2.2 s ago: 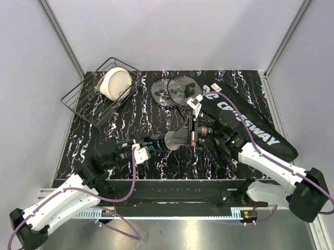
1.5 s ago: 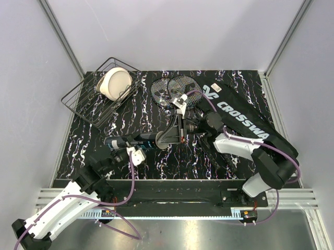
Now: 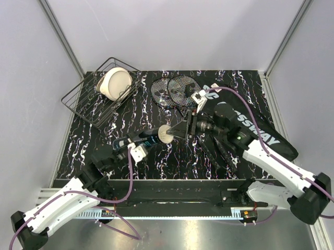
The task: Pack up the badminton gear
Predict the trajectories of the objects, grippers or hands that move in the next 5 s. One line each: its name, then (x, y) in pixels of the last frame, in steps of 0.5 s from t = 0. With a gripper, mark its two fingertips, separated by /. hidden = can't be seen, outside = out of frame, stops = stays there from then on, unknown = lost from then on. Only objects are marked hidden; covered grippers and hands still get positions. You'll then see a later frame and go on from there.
black shuttlecock tube: (142, 140) (138, 138) (139, 136) (132, 137) (119, 147) (113, 146) (106, 144) (103, 137) stops
robot's left gripper: (146, 130)/(153, 143) (139, 128)/(147, 140) (145, 128)/(152, 141) (135, 114)/(147, 121) (127, 126)/(137, 133) (120, 128)/(129, 135) (119, 122)/(134, 131) (151, 100)/(165, 109) (162, 116)/(173, 127) (170, 123)/(180, 137) (170, 123)/(180, 137)
robot's right gripper: (167, 131)/(171, 129) (156, 125)/(161, 123) (175, 134)/(185, 129) (175, 133)/(190, 131) (178, 137)/(194, 135) (183, 138)/(199, 136) (193, 121)/(209, 126) (231, 113)/(239, 126) (228, 90)/(242, 94) (228, 100)/(242, 100) (235, 99)/(237, 99)

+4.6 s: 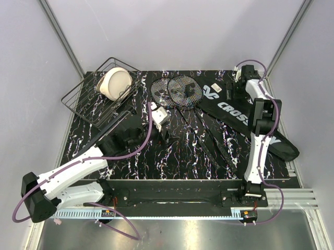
black Crossway racket bag: (243, 117) (246, 116) (250, 105) (225, 114) (202, 88) (188, 102) (178, 123) (175, 124) (175, 128) (177, 130) (178, 132)
robot's left gripper: (170, 123)/(180, 137) (170, 123)/(180, 136) (167, 122)/(178, 135) (166, 116)/(178, 128) (164, 117)/(176, 126) (155, 109)/(169, 118) (161, 119)/(174, 130) (165, 121)/(165, 121) (168, 123)/(168, 123) (171, 122)/(171, 122) (171, 124)/(173, 125)
robot's right gripper: (229, 100)/(242, 99) (238, 99)/(238, 99) (253, 81)/(253, 81) (217, 87)/(217, 87) (205, 68)/(205, 68) (190, 94)/(190, 94) (186, 94)/(186, 94) (184, 99)/(184, 99) (179, 93)/(186, 102) (197, 106)/(207, 109) (188, 113)/(188, 113)

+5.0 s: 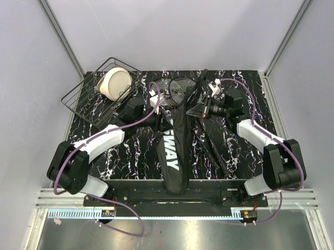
black Crossway racket bag: (178, 132) (177, 127) (176, 122) (175, 121) (176, 121) (175, 120) (173, 120) (172, 120) (168, 120) (173, 127) (174, 131)
robot's left gripper: (170, 124)/(173, 127) (173, 117)/(180, 126) (178, 124)/(178, 124) (178, 121)/(178, 121) (179, 118)/(179, 118) (179, 116)/(179, 116) (179, 117)/(179, 117) (179, 118)/(179, 118) (179, 119)/(179, 119) (158, 115)/(165, 115) (163, 118)/(173, 124)
robot's right gripper: (187, 112)/(187, 112) (184, 106)/(184, 106) (182, 108)/(189, 113) (192, 135)/(195, 137) (187, 135)/(190, 137) (182, 129)/(185, 130) (179, 125)/(181, 126) (178, 121)/(181, 123) (177, 114)/(177, 114) (179, 109)/(179, 109) (181, 119)/(181, 119)

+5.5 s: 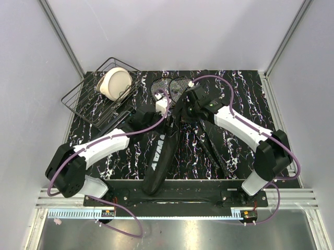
black Crossway racket bag: (173, 132) (171, 131) (169, 128) (163, 126) (156, 126) (150, 125) (155, 127) (159, 128) (165, 123) (167, 118) (164, 118)
black badminton racket: (197, 121) (197, 121) (197, 121) (197, 121) (197, 121) (197, 121) (198, 121) (201, 118) (204, 125) (203, 136) (204, 134)
robot's left gripper: (168, 122)/(178, 128) (165, 119)/(172, 123) (166, 116)/(172, 118) (153, 111)/(153, 111) (148, 114)/(148, 114) (144, 114)/(144, 114) (149, 113)/(149, 113) (162, 120)/(162, 120) (168, 107)/(168, 107) (168, 106)/(168, 106) (165, 104)/(165, 104)
robot's right gripper: (180, 120)/(180, 120) (180, 121)/(180, 121) (179, 120)/(179, 120) (181, 119)/(181, 119) (173, 121)/(183, 119) (191, 125)/(201, 124) (197, 121)/(202, 119) (203, 116)/(203, 116) (204, 124)/(204, 124) (207, 133)/(207, 133) (206, 131)/(206, 131)

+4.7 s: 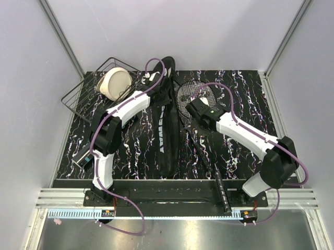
black Crossway racket bag: (166, 117) (164, 118) (163, 119) (165, 120) (167, 117) (168, 119) (168, 121) (168, 125) (170, 129) (165, 130) (157, 129)
black badminton racket: (204, 137) (203, 135) (201, 138) (196, 137) (187, 131) (178, 125) (174, 119) (170, 121) (169, 128) (165, 129) (158, 129)
robot's left gripper: (167, 103)/(167, 103) (165, 104)/(165, 104) (163, 105)/(163, 105) (165, 106)/(165, 106) (168, 104)/(168, 104) (165, 108)/(165, 108) (167, 111)/(167, 111) (167, 111)/(167, 111) (166, 114)/(166, 114) (159, 117)/(159, 117) (153, 117)/(153, 117)
robot's right gripper: (206, 133)/(206, 133) (205, 131)/(205, 131) (202, 137)/(202, 137) (194, 135)/(194, 135) (185, 131)/(185, 131) (178, 124)/(178, 124) (173, 106)/(173, 106) (170, 109)/(170, 109) (171, 114)/(171, 114) (168, 119)/(182, 116) (184, 128)/(194, 125)

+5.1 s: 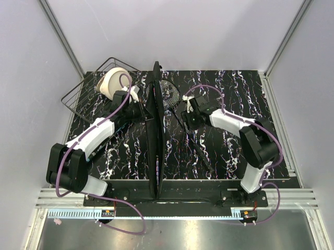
black Crossway racket bag: (156, 129) (156, 129) (156, 128) (162, 122) (169, 121) (169, 120) (167, 120) (171, 122) (176, 124) (179, 125) (176, 122)
black badminton racket: (157, 129) (157, 129) (156, 128) (162, 122) (169, 121) (169, 120) hidden hidden hidden hidden hidden
black badminton racket: (179, 121) (179, 121) (180, 120) (205, 116) (205, 126) (199, 138) (200, 140) (192, 136) (185, 129) (186, 125) (183, 119)
robot's left gripper: (153, 117)/(153, 117) (153, 117)/(153, 117) (153, 116)/(153, 116) (161, 109)/(161, 109) (170, 106)/(170, 106) (168, 107)/(168, 107) (166, 107)/(166, 107) (170, 106)/(170, 106) (175, 111)/(175, 111) (180, 114)/(180, 114) (175, 110)/(175, 110)
robot's right gripper: (184, 130)/(192, 128) (177, 123)/(182, 121) (183, 119)/(183, 119) (207, 114)/(207, 114) (204, 129)/(204, 129) (202, 138)/(202, 138) (202, 141)/(202, 141) (191, 136)/(191, 136) (179, 128)/(179, 128) (182, 116)/(182, 116) (178, 112)/(178, 112)

